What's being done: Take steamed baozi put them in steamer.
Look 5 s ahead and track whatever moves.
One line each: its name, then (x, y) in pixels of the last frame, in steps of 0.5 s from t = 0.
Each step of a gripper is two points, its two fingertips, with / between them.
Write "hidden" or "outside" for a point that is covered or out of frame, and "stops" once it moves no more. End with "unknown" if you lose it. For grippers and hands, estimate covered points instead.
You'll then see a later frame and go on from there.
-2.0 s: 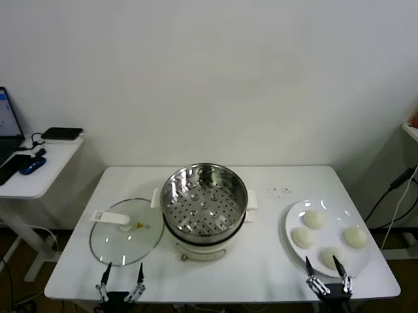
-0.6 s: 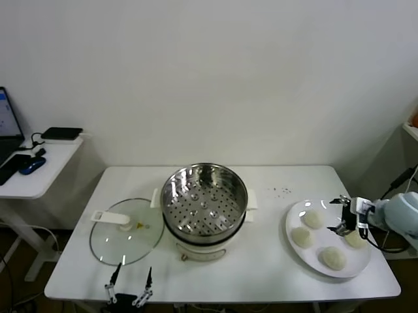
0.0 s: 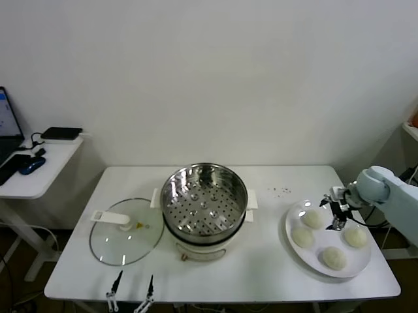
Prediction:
white steamed baozi: (314, 219) (313, 219) (310, 219) (310, 217) (303, 194) (263, 166) (221, 163) (205, 172) (205, 180) (205, 185) (201, 186)
robot's left gripper: (123, 266)/(153, 271) (124, 269)/(153, 274) (126, 271)/(155, 277) (127, 272)/(155, 279) (127, 272)/(155, 280) (127, 271)/(156, 279) (128, 272)/(156, 279) (128, 273)/(157, 280) stops
robot's right gripper: (321, 205)/(326, 227) (313, 203)/(320, 224) (311, 206)/(318, 226) (310, 206)/(316, 222) (303, 184)/(309, 200) (259, 148)/(266, 165) (206, 150)/(221, 162) (196, 172)/(214, 179) (198, 177)/(216, 183) (196, 177)/(215, 183) (198, 166)/(221, 176)

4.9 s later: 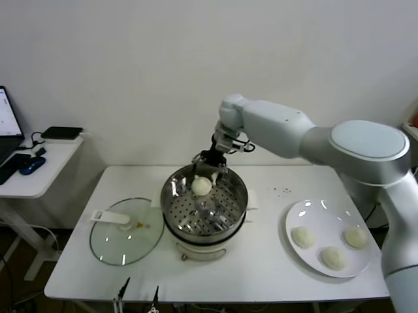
white steamed baozi: (302, 237) (302, 237) (302, 237) (302, 237) (302, 237) (302, 237) (302, 237) (300, 228) (281, 202) (244, 180) (209, 186)
robot's left gripper: (131, 274)/(158, 282) (131, 276)/(159, 284) (131, 277)/(158, 285) (131, 279)/(159, 288) (129, 281)/(156, 290) (129, 281)/(156, 290) (129, 281)/(156, 289) (130, 281)/(157, 290) (133, 281)/(160, 291) stops
robot's right gripper: (194, 170)/(217, 179) (226, 163)/(249, 176) (273, 182)/(290, 203) (306, 210)/(315, 233) (305, 218)/(311, 241) (301, 220)/(306, 243) (302, 226)/(306, 241) (300, 220)/(304, 235) (281, 188)/(285, 203) (239, 167)/(242, 181) (196, 170)/(198, 185)

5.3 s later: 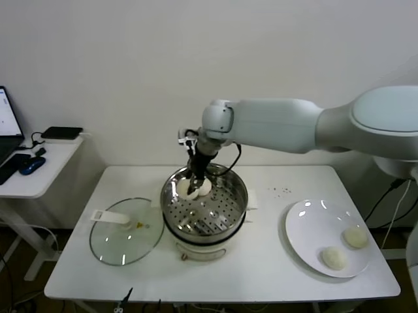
white steamed baozi: (187, 189) (186, 200) stops
white steamed baozi: (334, 258) (334, 258) (334, 258) (334, 258) (334, 258) (334, 258) (334, 257) (333, 257) (333, 257) (324, 241) (316, 225)
robot's left gripper: (133, 284)/(160, 295) (134, 284)/(161, 296) (135, 284)/(162, 296) (136, 286)/(163, 298) (138, 287)/(165, 299) (139, 291)/(166, 303) stops
robot's right gripper: (188, 179)/(190, 193) (186, 189)/(188, 203) (187, 182)/(189, 204) (225, 173)/(232, 195) (284, 198)/(294, 222) (323, 224)/(336, 250) (338, 238)/(351, 264) (335, 245)/(346, 271) (329, 242)/(339, 267) (330, 244)/(338, 264) (322, 231)/(332, 250)

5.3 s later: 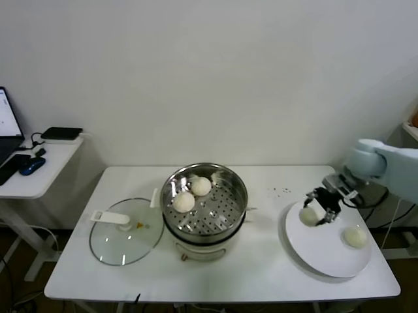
white steamed baozi: (310, 216) (259, 194) (217, 199) (208, 214) (203, 217) stops
robot's right gripper: (304, 206)/(316, 224) (251, 182)/(269, 196) (209, 190)/(230, 197) (198, 208)/(219, 212) (192, 212)/(215, 216) (210, 195)/(234, 206) (281, 184)/(298, 204) (330, 207)/(344, 230) (354, 220)/(368, 244) (360, 221)/(374, 245) (358, 223)/(371, 246)

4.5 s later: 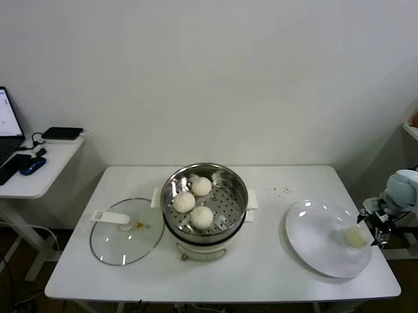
white steamed baozi: (355, 237) (355, 237) (353, 236) (344, 225) (310, 195) (261, 177) (233, 184) (227, 195) (224, 201) stops
robot's left gripper: (142, 296)/(168, 309) (142, 296)/(168, 308) (142, 295)/(168, 308) (142, 295)/(169, 307) (143, 294)/(169, 307) (143, 293)/(169, 307) (142, 294)/(168, 307) (141, 294)/(167, 307) (141, 292)/(167, 305) (139, 287)/(165, 299) (137, 287)/(164, 298)
robot's right gripper: (360, 221)/(374, 245) (358, 223)/(371, 246) (356, 225)/(365, 242) (349, 216)/(357, 232) (315, 182)/(322, 198) (263, 166)/(268, 182) (237, 173)/(241, 189) (230, 186)/(234, 202) (229, 182)/(234, 205) (232, 148)/(230, 172) (254, 137)/(239, 158)

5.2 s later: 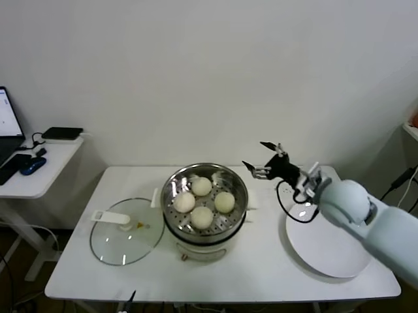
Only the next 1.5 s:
robot's right gripper: (261, 143)/(242, 162) (281, 182)/(258, 194) (294, 233)/(268, 242) (292, 243)/(266, 251)

